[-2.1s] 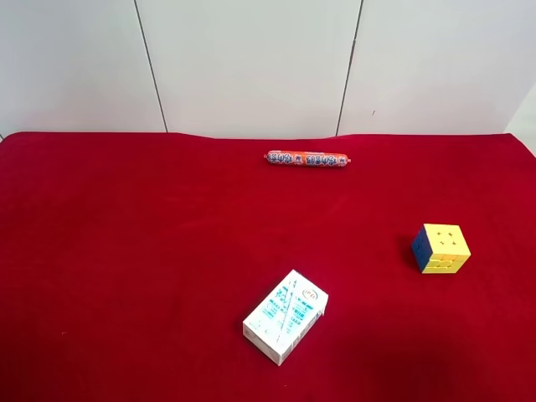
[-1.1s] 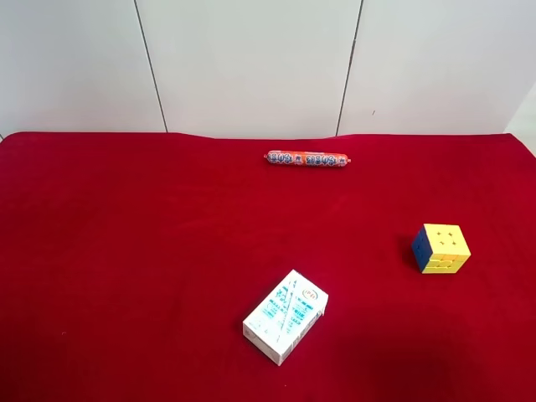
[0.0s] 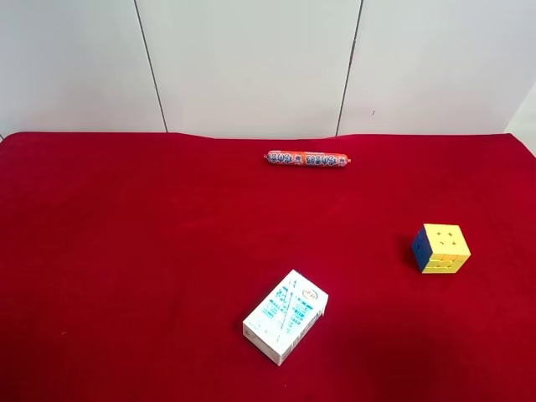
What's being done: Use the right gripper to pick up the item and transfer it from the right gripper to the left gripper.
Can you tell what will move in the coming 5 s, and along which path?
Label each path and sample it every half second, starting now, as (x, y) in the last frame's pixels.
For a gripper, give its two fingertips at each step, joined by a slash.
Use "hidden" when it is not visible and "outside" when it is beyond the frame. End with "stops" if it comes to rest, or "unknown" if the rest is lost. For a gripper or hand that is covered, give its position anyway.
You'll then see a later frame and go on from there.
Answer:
Rubik's cube: (441, 249) (441, 249) (441, 249) (441, 249) (441, 249) (440, 248) (440, 234) (391, 210) (322, 207) (263, 208) (220, 207)
right gripper: outside outside outside (414, 243)/(482, 240) (408, 259)/(471, 253) (423, 255)/(461, 246) (422, 240)/(460, 230) (373, 221)/(408, 204) (308, 223)/(337, 197) (256, 229)/(276, 194) (214, 234)/(234, 188)

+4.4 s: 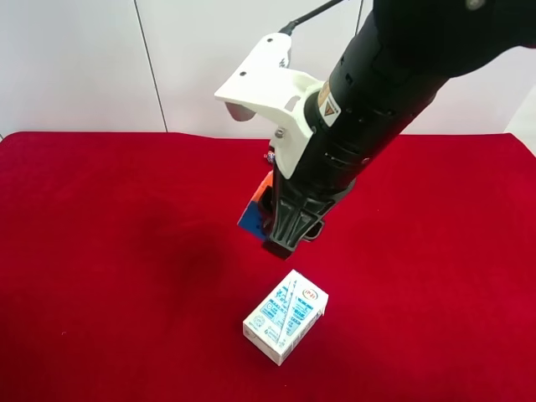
Rubik's cube: (271, 209) (228, 207) (185, 206) (180, 198) (175, 190) (169, 186) (166, 176) stops
left gripper: outside outside (103, 156)/(54, 204) (145, 157)/(93, 208) (187, 159)/(133, 211) (201, 157)/(148, 204) (197, 170)/(152, 201) (194, 176)/(153, 199) stops
right gripper: (264, 229)/(284, 195) (222, 233)/(242, 189) (181, 237)/(200, 183) (174, 229)/(195, 176) (168, 221)/(189, 169) (161, 218)/(184, 165) (153, 208)/(179, 156) (170, 211)/(199, 150) (226, 230)/(262, 142) (355, 293)/(385, 186) (488, 383)/(500, 273)

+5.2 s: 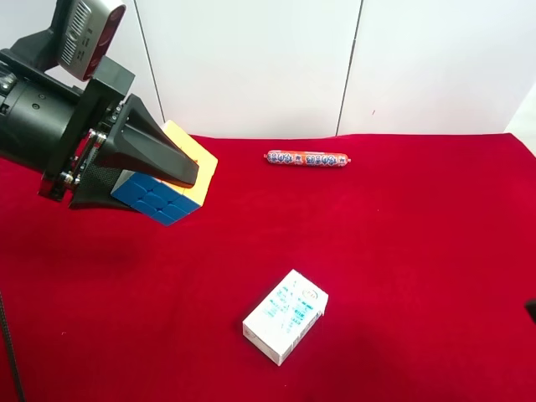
Rubik's cube: (164, 173) (163, 174) (143, 187) (123, 199) (103, 212) (129, 213) (140, 215) (143, 231) stops
left gripper: (195, 177)/(153, 200) (194, 177)/(152, 200) (171, 194)/(133, 204) (147, 210)/(113, 207) (123, 227)/(94, 211) (148, 228)/(118, 212) (158, 231)/(128, 214) (166, 247)/(119, 224) (142, 236)/(77, 215) (58, 207)/(14, 190) outside
right gripper: (523, 400)/(525, 307) (534, 400)/(533, 301) outside outside outside outside outside outside outside outside outside

